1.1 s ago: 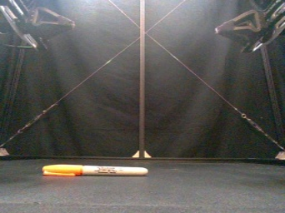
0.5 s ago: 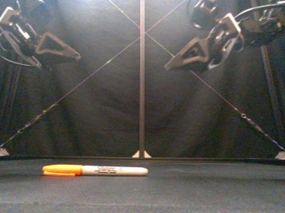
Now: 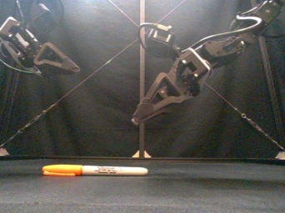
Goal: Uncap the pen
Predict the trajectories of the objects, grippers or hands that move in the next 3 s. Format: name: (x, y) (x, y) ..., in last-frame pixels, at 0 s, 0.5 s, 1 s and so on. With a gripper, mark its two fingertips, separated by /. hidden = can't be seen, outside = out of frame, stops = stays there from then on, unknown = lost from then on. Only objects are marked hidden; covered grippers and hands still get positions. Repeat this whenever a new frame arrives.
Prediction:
marker pen with orange cap: (95, 170) (95, 170) (96, 170) (111, 145) (123, 97) (125, 84) (126, 81)
robot's left gripper: (70, 66)/(67, 63) (71, 71)/(62, 61) (71, 72)/(62, 62) (85, 78)/(76, 65) (102, 80)/(97, 67) (102, 83)/(101, 69) (102, 79)/(101, 74)
robot's right gripper: (142, 99)/(138, 106) (130, 125)/(128, 131) (133, 146)/(131, 147) (144, 121)/(142, 123) (149, 91)/(148, 93) (148, 80)/(148, 82) (148, 79)/(147, 81)

